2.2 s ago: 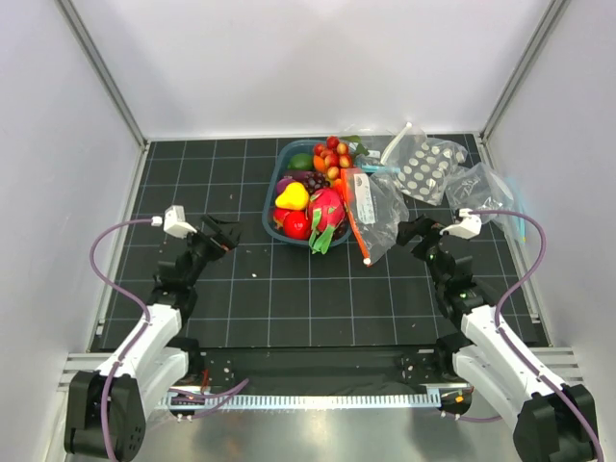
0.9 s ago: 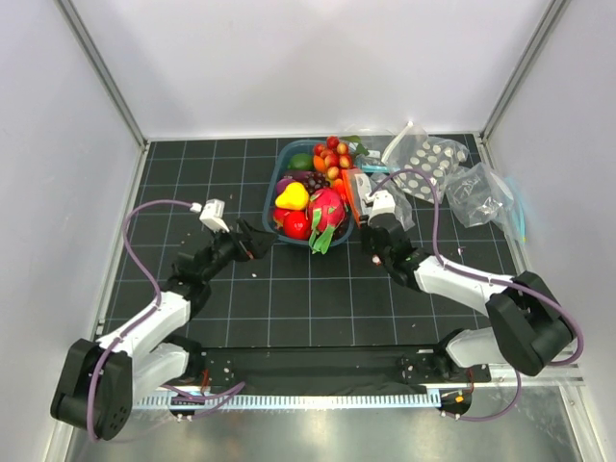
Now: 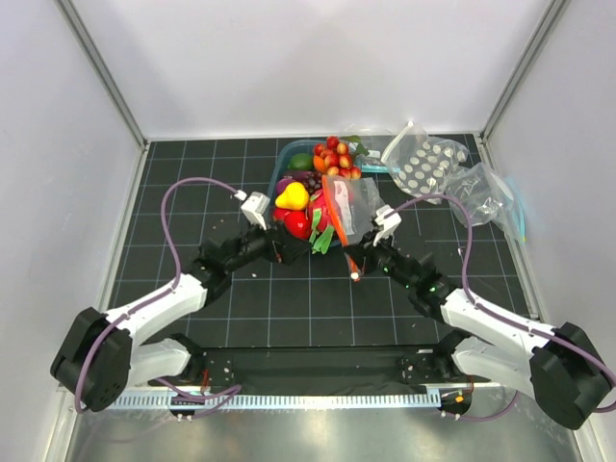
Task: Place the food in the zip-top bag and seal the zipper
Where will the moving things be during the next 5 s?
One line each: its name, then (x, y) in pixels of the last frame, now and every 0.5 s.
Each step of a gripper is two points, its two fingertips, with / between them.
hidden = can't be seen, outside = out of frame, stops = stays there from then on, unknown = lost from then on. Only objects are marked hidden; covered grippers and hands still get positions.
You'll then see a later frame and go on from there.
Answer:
clear zip-top bag with orange zipper: (354, 218) (347, 222) (345, 230) (344, 236) (344, 236) (343, 238) (343, 244) (343, 252) (351, 262) (355, 260) (360, 256)
robot's left gripper: (290, 236)/(311, 243) (294, 237)/(313, 243) (293, 233)/(312, 240) (292, 231)/(310, 236) (290, 231)/(306, 235) (290, 230)/(306, 234) (292, 236)/(305, 238) (308, 242)/(308, 242) (315, 249)/(316, 249) (317, 248)/(317, 248) (313, 244)/(325, 249)
robot's right gripper: (345, 247)/(345, 247) (338, 255)/(338, 255) (337, 266)/(337, 266) (331, 275)/(331, 275) (333, 271)/(333, 271) (331, 274)/(332, 274) (328, 280)/(328, 280) (323, 285)/(334, 272) (317, 274)/(334, 260) (329, 266)/(331, 265) (342, 258)/(342, 257)

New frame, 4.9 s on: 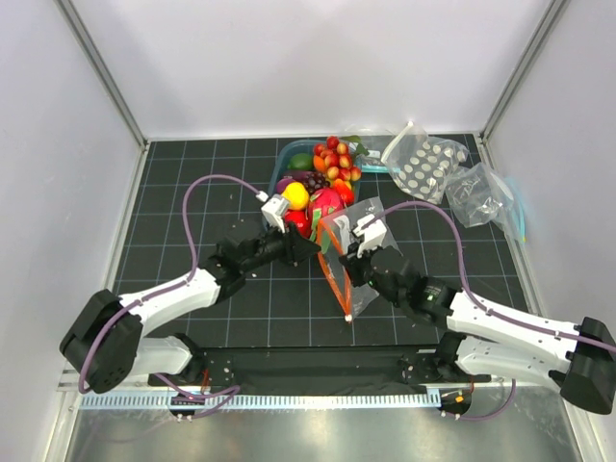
clear zip-top bag with orange zipper: (360, 256) (360, 254) (352, 248) (327, 242) (277, 237) (261, 238) (273, 242) (256, 247) (237, 252) (243, 257) (247, 259)
robot's left gripper: (315, 244)/(321, 247) (321, 250)/(336, 259) (329, 256)/(330, 257) (313, 233)/(314, 233) (256, 225)/(257, 226) (237, 239)/(237, 239) (254, 239)/(254, 239) (222, 223)/(223, 223) (232, 236)/(232, 236) (250, 239)/(251, 240) (257, 243)/(258, 243)
robot's right gripper: (341, 257)/(341, 257) (342, 254)/(343, 254) (346, 249)/(347, 249) (360, 239)/(361, 238) (299, 226)/(300, 226) (285, 235)/(287, 235) (304, 244)/(324, 240) (308, 241)/(336, 235) (314, 235)/(346, 231) (326, 230)/(336, 230) (342, 237)/(342, 237)

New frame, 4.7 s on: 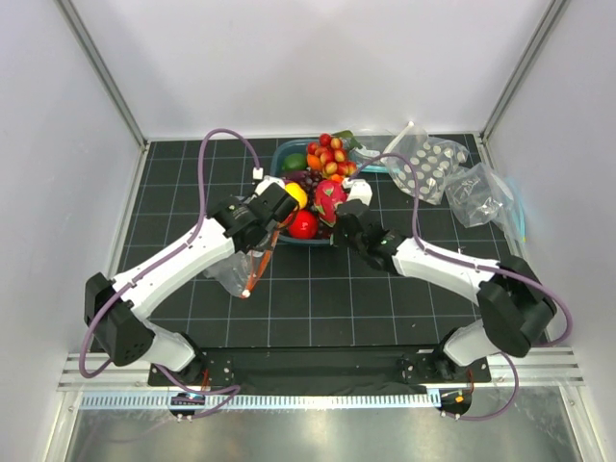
clear zip-top bag with orange zipper: (244, 258) (249, 260) (252, 258) (256, 262) (259, 265) (265, 269) (271, 263) (277, 254) (292, 254) (283, 261) (283, 261)
pink dragon fruit: (331, 204) (326, 230) (315, 255) (305, 261) (295, 274) (288, 285) (292, 282) (299, 274) (301, 275) (299, 275) (291, 275)
robot's left gripper: (254, 241)/(255, 241) (261, 245)/(262, 245) (265, 243)/(266, 243) (273, 254)/(274, 254) (274, 255)/(275, 255) (288, 264)/(288, 265) (296, 266)/(297, 266) (303, 277)/(303, 277) (301, 272)/(301, 272) (306, 279)/(306, 279) (307, 279)/(308, 279)
robot's right gripper: (335, 230)/(335, 230) (340, 248)/(340, 247) (328, 280)/(328, 280) (319, 283)/(319, 283) (308, 289)/(308, 289) (295, 305)/(295, 305) (304, 303)/(304, 303) (305, 291)/(305, 291) (308, 293)/(308, 293) (305, 296)/(305, 296) (296, 294)/(296, 294)

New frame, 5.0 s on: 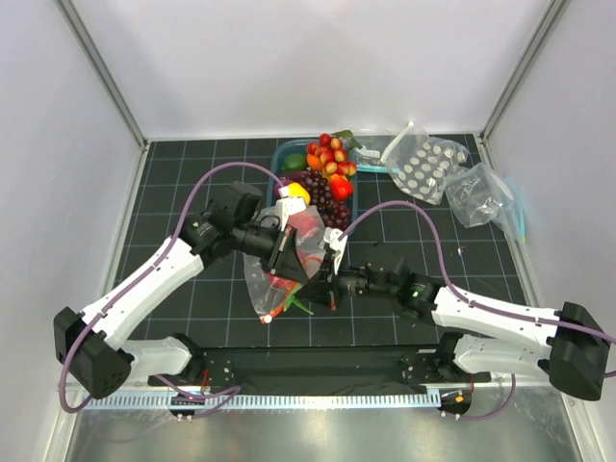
clear zip-top bag with orange zipper: (283, 261) (278, 274) (292, 288) (297, 287) (294, 281) (282, 273) (262, 262) (247, 254) stops
pink dragon fruit: (290, 275) (288, 270) (288, 287) (297, 301) (297, 297) (289, 289) (263, 274) (244, 265) stops
robot's left gripper: (309, 280)/(309, 281) (311, 280)/(311, 281) (307, 277)/(307, 278) (291, 252)/(291, 253) (275, 244)/(275, 244) (254, 238)/(255, 238) (233, 231)/(233, 231) (234, 230)/(235, 230) (229, 233)/(230, 233) (231, 229)/(231, 229) (236, 235)/(237, 235)
robot's right gripper: (296, 292)/(296, 292) (293, 282)/(293, 282) (285, 289)/(295, 275) (299, 269)/(314, 253) (322, 252)/(345, 240) (334, 229)/(355, 225) (308, 212)/(338, 206) (296, 230)/(325, 220) (290, 230)/(317, 221) stops

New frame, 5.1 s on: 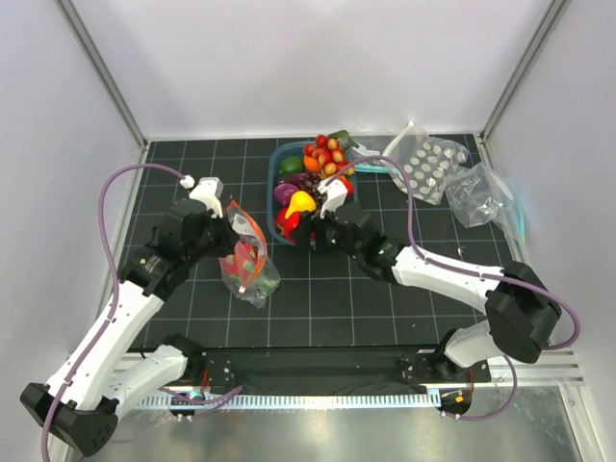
clear zip-top bag with orange zipper: (248, 255) (248, 256) (249, 256) (249, 256) (249, 256) (250, 255) (250, 254) (251, 250) (231, 252) (229, 256) (228, 260)
pink dragon fruit: (244, 265) (244, 265) (244, 266) (244, 267) (244, 267) (244, 267) (244, 267) (254, 262) (223, 265) (218, 270) (216, 274)
round red fruit: (299, 226) (268, 241) (260, 244) (253, 246) (253, 246) (253, 246) (255, 248) (260, 248) (244, 262) (241, 266) (239, 270)
robot's left gripper: (237, 235)/(237, 235) (237, 236)/(237, 236) (234, 236)/(235, 236) (234, 237)/(235, 237) (234, 237)/(235, 237) (234, 237)/(235, 237) (234, 236)/(234, 236) (222, 234)/(222, 234) (199, 230)/(200, 230) (217, 231)/(218, 231) (220, 232)/(221, 232)
robot's right gripper: (291, 234)/(311, 224) (262, 251)/(280, 235) (250, 257)/(268, 241) (244, 258)/(268, 238) (250, 247)/(276, 229) (263, 235)/(280, 227) (277, 238)/(277, 238) (271, 226)/(271, 226) (265, 223)/(273, 219) (264, 226)/(280, 218) (248, 233)/(265, 221)

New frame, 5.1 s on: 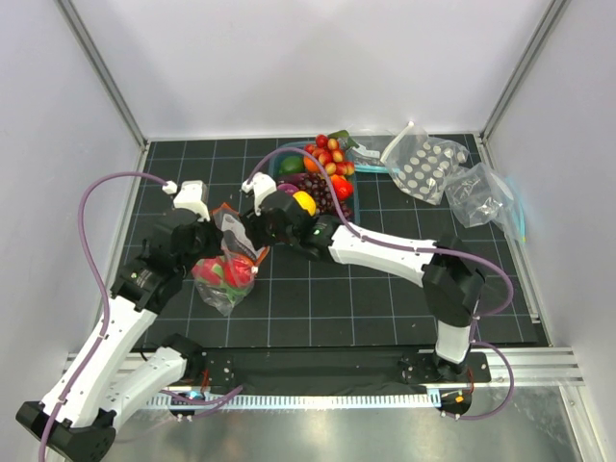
clear zip-top bag with orange zipper: (228, 261) (229, 260) (230, 260) (235, 258) (239, 256) (239, 257) (239, 258) (236, 261) (236, 263) (244, 263) (249, 263)
pink dragon fruit: (216, 274) (215, 274) (216, 274) (223, 270) (228, 266) (229, 266) (229, 266) (228, 266) (228, 266) (239, 262) (241, 262)
round red fruit: (239, 270) (238, 272) (239, 274) (245, 276) (248, 277) (248, 277) (248, 277) (248, 277) (249, 276) (257, 276) (258, 277)
robot's right gripper: (248, 234)/(264, 222) (249, 227)/(264, 217) (266, 219)/(278, 212) (279, 219)/(291, 212) (295, 223)/(308, 216) (294, 231)/(308, 223) (267, 234)/(282, 225) (266, 231)/(280, 223) (286, 235)/(294, 230) (294, 234)/(299, 232) (302, 240)/(302, 240)

